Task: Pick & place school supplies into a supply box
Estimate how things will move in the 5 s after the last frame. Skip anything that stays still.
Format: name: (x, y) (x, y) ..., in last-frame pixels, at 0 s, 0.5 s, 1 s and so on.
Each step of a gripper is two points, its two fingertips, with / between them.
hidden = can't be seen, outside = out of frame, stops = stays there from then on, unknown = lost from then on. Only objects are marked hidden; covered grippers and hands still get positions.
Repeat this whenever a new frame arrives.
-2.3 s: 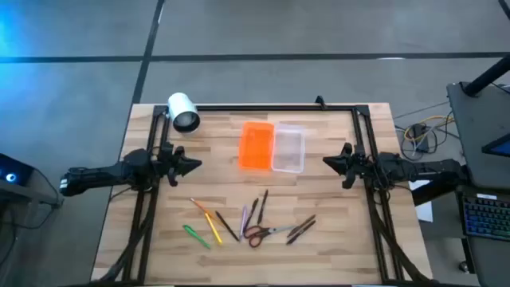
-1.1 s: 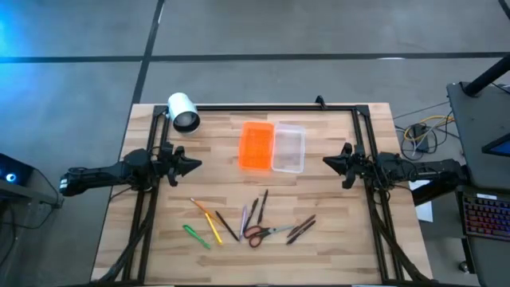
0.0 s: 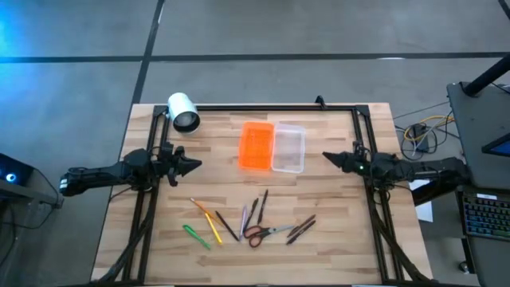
robot's left gripper: (202, 164)/(202, 164) (202, 164)/(202, 164) (202, 164)/(202, 164) (202, 164)/(202, 164) (201, 159)/(201, 159) (198, 151)/(198, 151) (200, 165)/(200, 165) (202, 178)/(202, 178) stops
robot's right gripper: (322, 153)/(322, 153) (323, 146)/(323, 146) (309, 165)/(310, 165) (310, 195)/(315, 190) (297, 202)/(301, 196) (284, 212)/(285, 205) (274, 229)/(274, 220) (261, 240)/(261, 230) (256, 242)/(254, 228) (256, 241)/(255, 230) (260, 237)/(260, 229)

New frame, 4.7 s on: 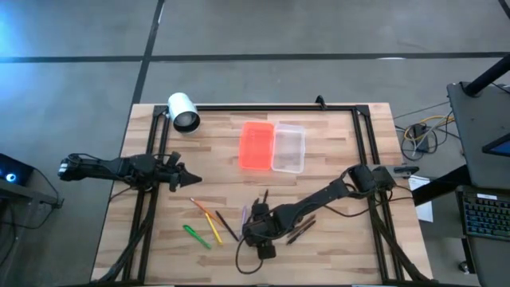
red-handled scissors: hidden hidden hidden hidden (289, 160) (288, 148) (291, 151) stops
robot's left gripper: (202, 180)/(202, 180) (202, 180)/(202, 180) (202, 180)/(202, 180) (202, 180)/(202, 180) (202, 181)/(202, 181) (202, 178)/(202, 178) (202, 174)/(202, 174) (203, 170)/(203, 170) (204, 178)/(204, 180) (196, 193)/(196, 193) (202, 194)/(202, 194)
robot's right gripper: (256, 240)/(254, 229) (261, 234)/(261, 229) (260, 232)/(261, 229) (272, 185)/(274, 183) (281, 142)/(285, 141) (281, 133)/(284, 132) (283, 142)/(291, 141) (269, 139)/(277, 133) (288, 193)/(293, 183) (260, 204)/(268, 197) (260, 204)/(267, 196)

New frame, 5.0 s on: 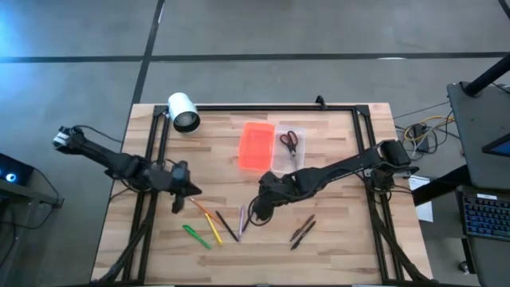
orange pencil: (207, 212) (207, 212) (207, 212) (207, 212) (214, 206) (221, 199) hidden hidden hidden hidden (226, 195)
thin black pen: (227, 226) (227, 226) (227, 226) (227, 226) (242, 211) (257, 195) (263, 189) stops
lavender pen: (241, 223) (241, 223) (241, 223) (241, 223) (246, 222) (251, 220) stops
robot's left gripper: (202, 194)/(202, 194) (202, 206)/(202, 206) (206, 205)/(203, 211) (204, 206)/(202, 210) (223, 198)/(223, 198) (224, 197)/(224, 197) (220, 194)/(220, 194) (221, 194)/(221, 194) stops
robot's right gripper: (260, 204)/(267, 196) (262, 206)/(268, 197) (267, 209)/(270, 198) (267, 200)/(270, 190) (267, 187)/(274, 180) (249, 188)/(255, 187) (242, 196)/(248, 194) (243, 192)/(246, 192) (244, 191)/(244, 191) (246, 192)/(246, 192) (248, 191)/(248, 191)

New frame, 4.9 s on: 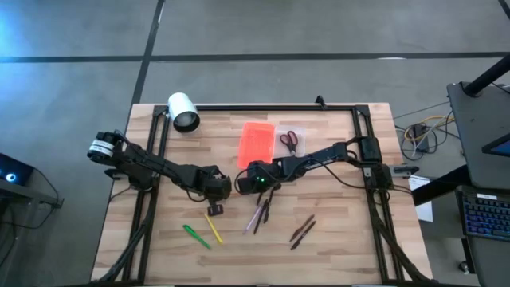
robot's left gripper: (224, 195)/(224, 195) (226, 192)/(226, 195) (225, 192)/(226, 195) (225, 192)/(226, 195) (225, 192)/(226, 195) (225, 192)/(226, 195) (227, 190)/(228, 194) (221, 187)/(221, 191) (215, 189)/(215, 194) (213, 194)/(214, 201) (212, 196)/(213, 202)

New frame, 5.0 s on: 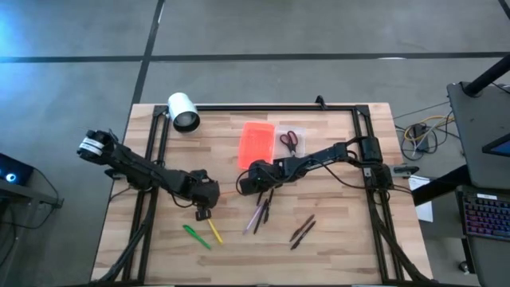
orange pencil: (226, 195) (226, 193) (226, 192) (232, 186) (241, 177) hidden hidden hidden hidden (289, 155) (289, 155)
robot's left gripper: (212, 196)/(213, 202) (215, 195)/(215, 199) (214, 196)/(214, 196) (213, 193)/(213, 193) (248, 173)/(248, 173) (280, 167)/(280, 167) (281, 161)/(282, 161) (279, 158)/(281, 159) (268, 165)/(270, 167) (219, 192)/(219, 194) (197, 231)/(197, 233)
robot's right gripper: (250, 190)/(250, 190) (250, 190)/(250, 190) (250, 190)/(250, 190) (245, 176)/(245, 176) (277, 134)/(277, 134) (287, 135)/(287, 135) (293, 136)/(293, 136) (294, 136)/(294, 136) (292, 149)/(292, 149) (281, 164)/(281, 164) (267, 179)/(271, 173)

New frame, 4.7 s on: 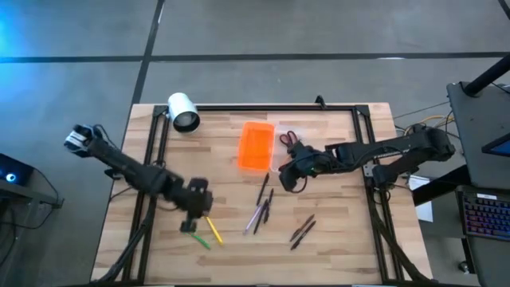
green pen: (197, 237) (197, 237) (197, 237) (198, 234) (203, 227) (240, 155) (268, 151) (285, 148) stops
yellow pen: (214, 228) (214, 228) (214, 228) (214, 228) (218, 223) (222, 218) stops
robot's left gripper: (210, 213)/(209, 216) (196, 233)/(194, 238) (199, 233)/(196, 240) (197, 232)/(196, 235) (199, 229)/(199, 230) (240, 156)/(240, 156) (277, 147)/(278, 148) (282, 143)/(285, 143) (268, 156)/(270, 159) (221, 188)/(221, 192) (208, 196)/(208, 200)
robot's right gripper: (279, 170)/(280, 169) (261, 184)/(266, 175) (259, 187)/(266, 175) (259, 186)/(266, 175) (268, 152)/(277, 145) (285, 131)/(295, 127) (297, 130)/(308, 127) (301, 134)/(313, 130) (295, 158)/(303, 151) (262, 199)/(265, 189) (233, 214)/(236, 203)

